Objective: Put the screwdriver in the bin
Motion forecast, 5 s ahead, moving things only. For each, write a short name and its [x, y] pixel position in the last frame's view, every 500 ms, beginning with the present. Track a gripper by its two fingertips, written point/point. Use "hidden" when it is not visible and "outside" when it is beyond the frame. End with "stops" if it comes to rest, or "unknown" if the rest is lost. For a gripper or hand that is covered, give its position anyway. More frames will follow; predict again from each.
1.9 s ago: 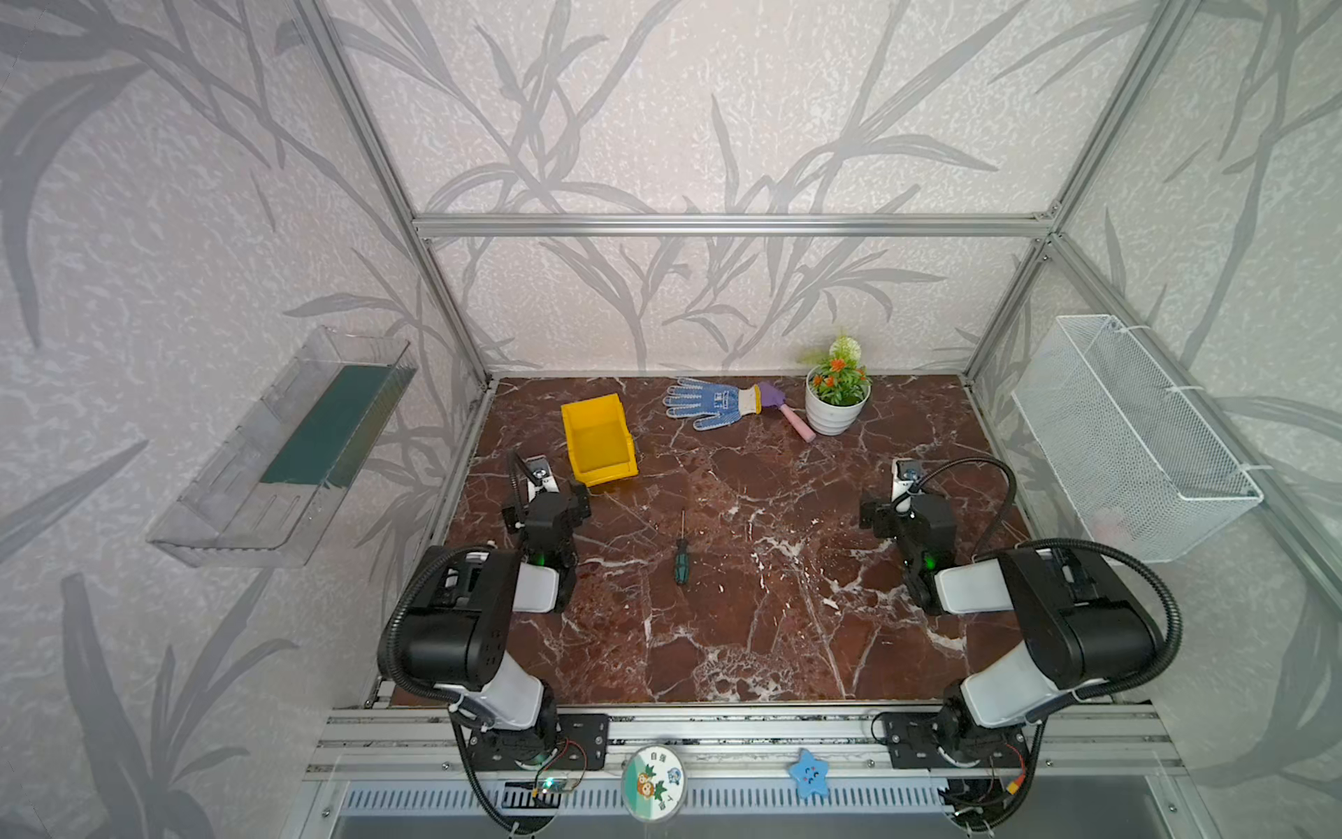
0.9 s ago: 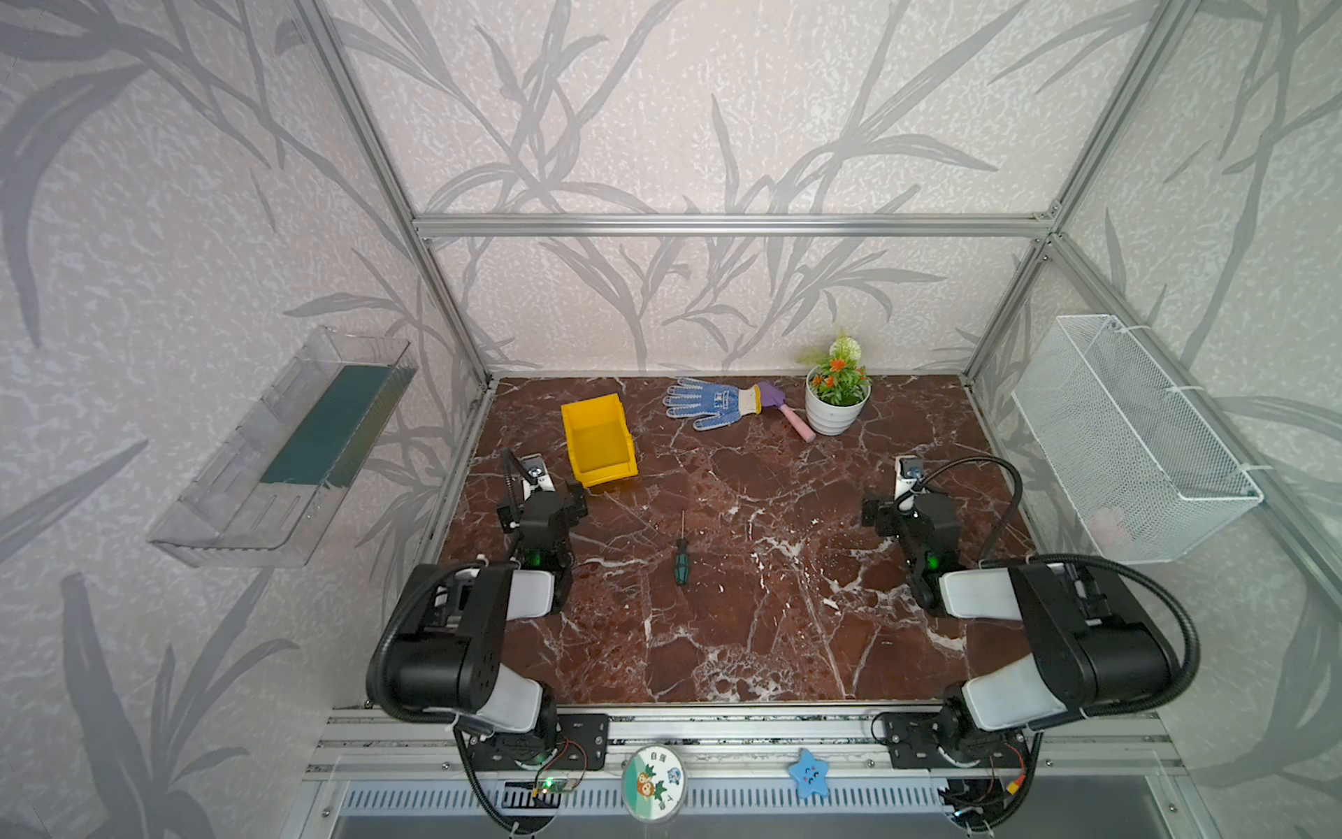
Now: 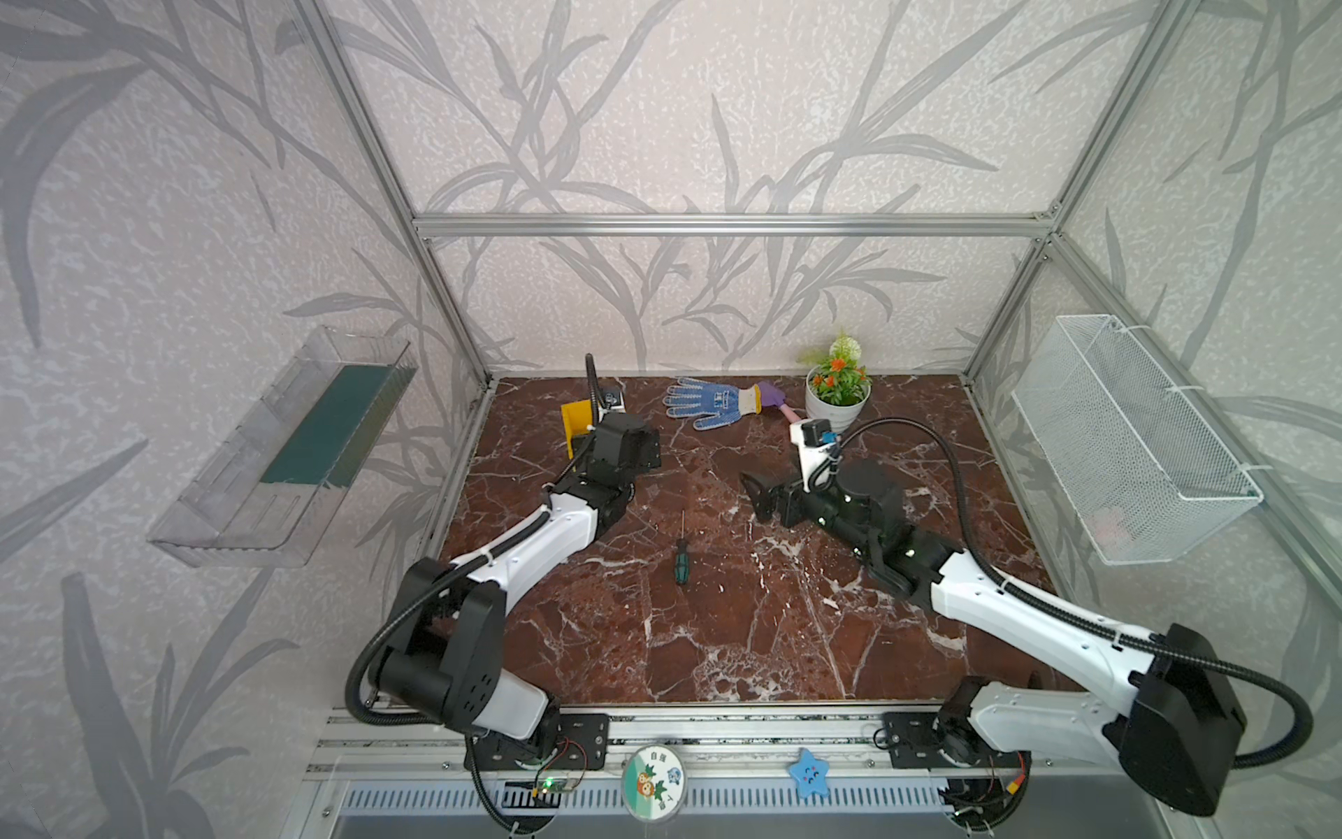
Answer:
yellow plastic bin: [600, 440] [599, 440] [592, 441] [616, 445] [725, 454] [747, 464] stops
left gripper: [600, 434]/[656, 434] [626, 435]/[659, 433] [620, 447]/[634, 447] [643, 455]/[655, 455] [746, 485]/[757, 487] [770, 488]/[781, 490] [773, 474]/[795, 480] [645, 488]/[684, 496] [590, 518]/[618, 532] [590, 522]/[617, 532] [607, 510]/[634, 521]
right gripper: [742, 476]/[797, 474] [738, 524]/[788, 514] [739, 522]/[790, 513] [764, 510]/[816, 503] [833, 491]/[887, 495] [839, 522]/[891, 522] [844, 519]/[893, 522] [754, 529]/[797, 522] [671, 562]/[706, 559] [675, 575]/[687, 571] [705, 575]/[718, 571]

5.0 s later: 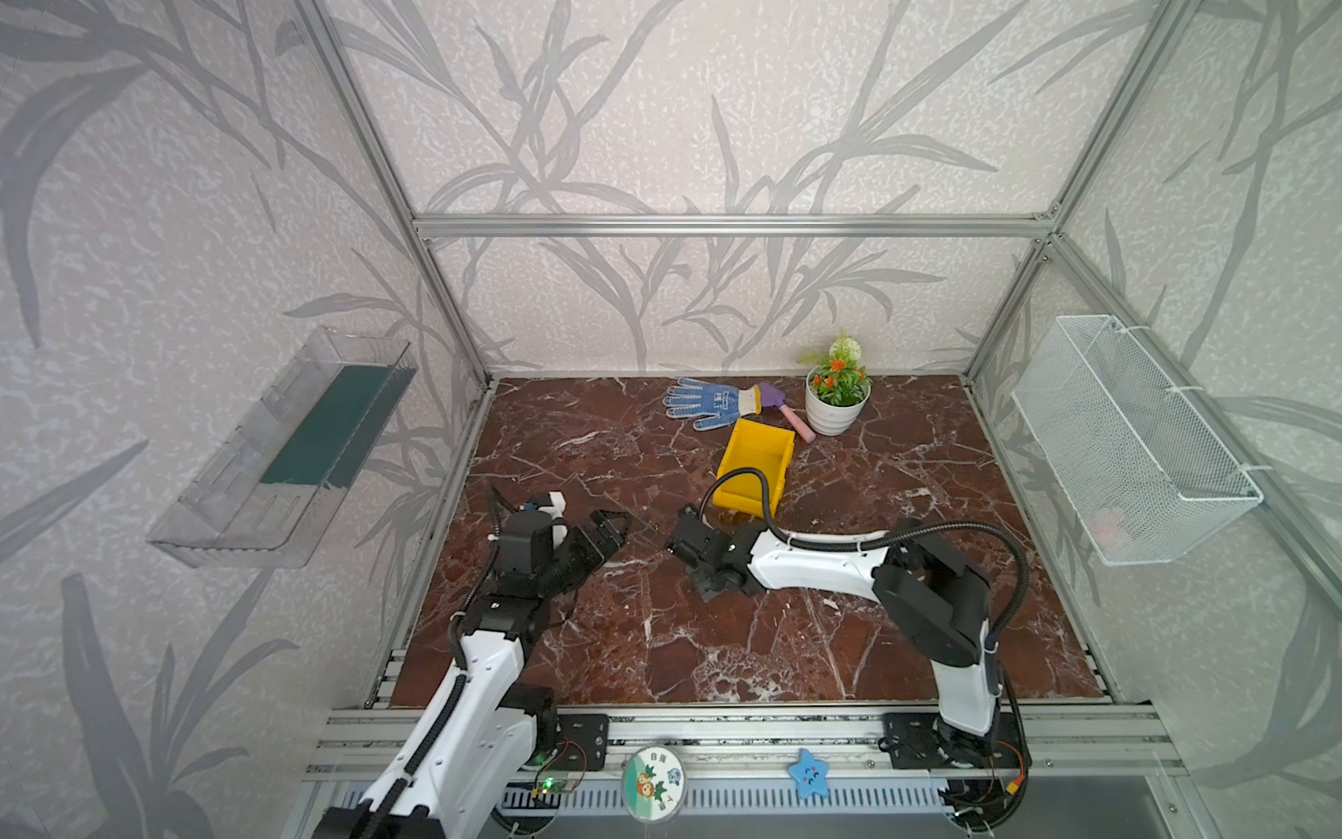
left gripper: [604, 512]/[631, 522] [654, 489]/[679, 499] [705, 476]/[728, 489] [702, 476]/[723, 489] [701, 477]/[723, 490] [698, 478]/[721, 490] [675, 468]/[704, 476] [589, 449]/[641, 444] [505, 514]/[593, 489] [507, 512]/[593, 489] [510, 537]/[585, 514]
right gripper: [700, 579]/[713, 575] [774, 516]/[786, 514] [761, 476]/[774, 472] [759, 485]/[772, 480] [760, 486]/[774, 480] [760, 483]/[779, 478] [772, 465]/[803, 462] [844, 444]/[894, 446] [897, 499]/[977, 516] [887, 503]/[965, 518] [868, 514]/[946, 518]

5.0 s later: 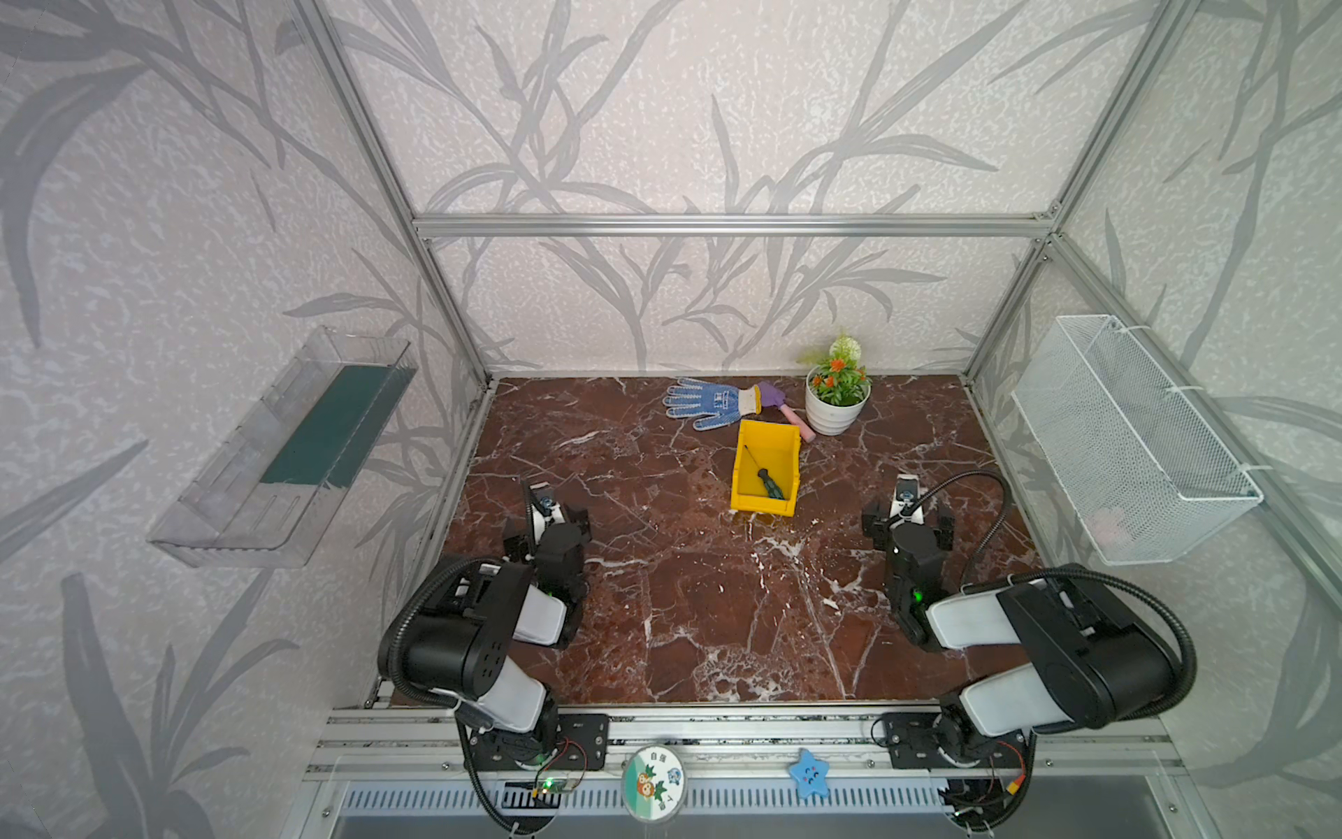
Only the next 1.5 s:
left gripper: [510, 537]/[585, 514] [511, 514]/[586, 494] [510, 503]/[585, 486] [507, 503]/[583, 487]

